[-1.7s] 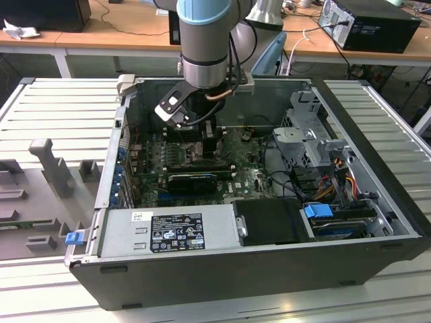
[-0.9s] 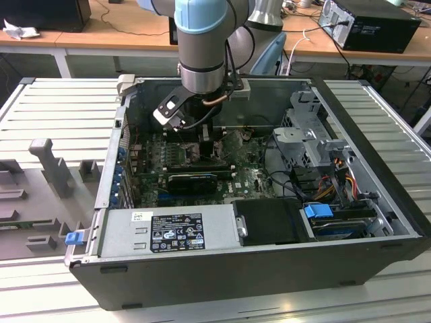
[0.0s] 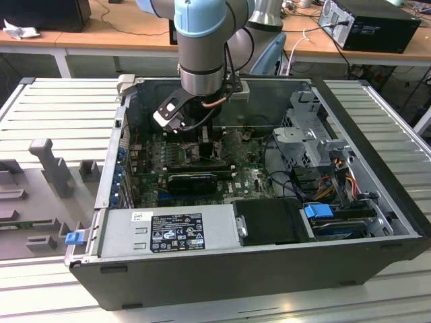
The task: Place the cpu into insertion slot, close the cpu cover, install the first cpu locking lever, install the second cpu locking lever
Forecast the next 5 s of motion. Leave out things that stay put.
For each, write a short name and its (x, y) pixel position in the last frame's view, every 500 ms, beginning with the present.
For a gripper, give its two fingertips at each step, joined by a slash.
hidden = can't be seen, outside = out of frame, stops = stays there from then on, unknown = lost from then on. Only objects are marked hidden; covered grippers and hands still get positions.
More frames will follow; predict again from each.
gripper: (205, 162)/(203, 148) (205, 162)/(203, 148) (205, 162)/(203, 147) (205, 162)/(203, 147) (205, 158)/(203, 142) (205, 155)/(204, 144) (204, 151)/(204, 147) (204, 149)/(204, 148) stops

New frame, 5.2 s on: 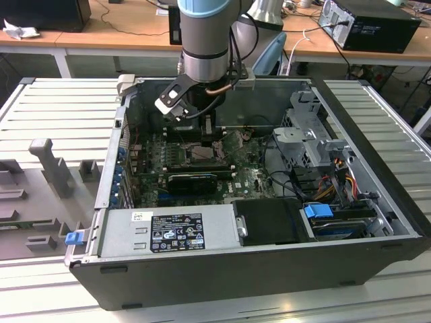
gripper: (207, 147)/(207, 147) (207, 145)/(207, 145) (208, 145)/(208, 144) (209, 143)/(209, 143) (210, 143)/(210, 142) (210, 142)/(210, 141) (212, 141)/(211, 141) (212, 140)/(212, 140) (212, 139)/(212, 139) (215, 138)/(215, 138) (217, 137)/(217, 137)

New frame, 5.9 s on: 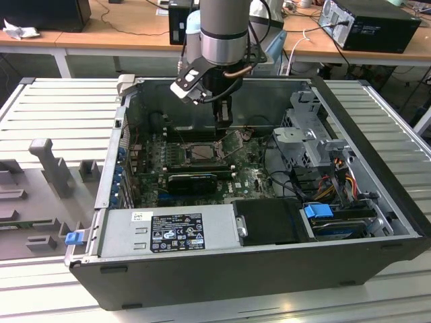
gripper: (220, 136)/(220, 136) (222, 136)/(222, 136) (223, 136)/(223, 136) (224, 136)/(224, 136) (226, 136)/(226, 135) (229, 135)/(229, 135) (236, 136)/(236, 135) (246, 137)/(246, 137) (252, 138)/(252, 138) (250, 140)/(249, 140) (247, 141)/(247, 140)

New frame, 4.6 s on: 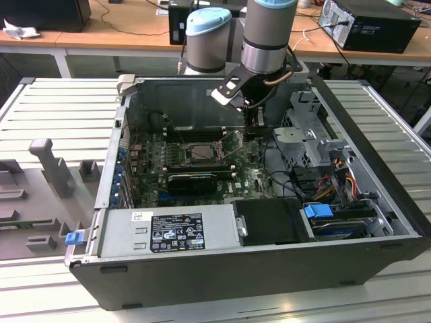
gripper: (249, 140)/(249, 140) (246, 141)/(246, 140) (245, 141)/(245, 140) (244, 141)/(244, 140) (243, 141)/(243, 140) (242, 141)/(242, 140) (240, 141)/(240, 141) (239, 141)/(239, 141) (237, 141)/(237, 141) (235, 141)/(235, 141) (234, 141)/(234, 141)

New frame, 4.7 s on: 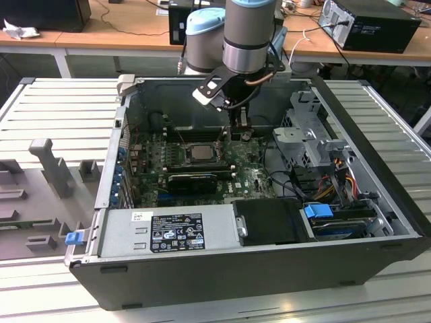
metal CPU socket cover: (224, 141) (222, 141) (221, 141) (220, 141) (219, 141) (218, 141) (209, 147) (203, 151) stops
gripper: (235, 141)/(235, 141) (233, 141)/(233, 141) (231, 141)/(231, 141) (229, 141)/(229, 141) (227, 141)/(227, 141) (226, 141)/(226, 141) (225, 141)/(225, 141) (223, 141)/(223, 141) (221, 143)/(221, 143) (217, 146)/(217, 146) (208, 147)/(208, 147)

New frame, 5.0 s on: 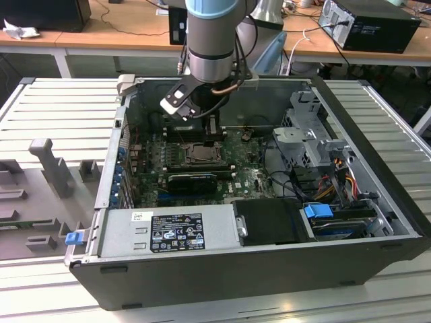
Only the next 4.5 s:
gripper: (208, 147)/(208, 147) (204, 147)/(204, 147) (202, 147)/(202, 147) (201, 147)/(201, 147) (202, 146)/(202, 146) (202, 144)/(202, 143) (202, 140)/(202, 140) (202, 137)/(202, 137) (202, 132)/(202, 132) (202, 130)/(202, 130)

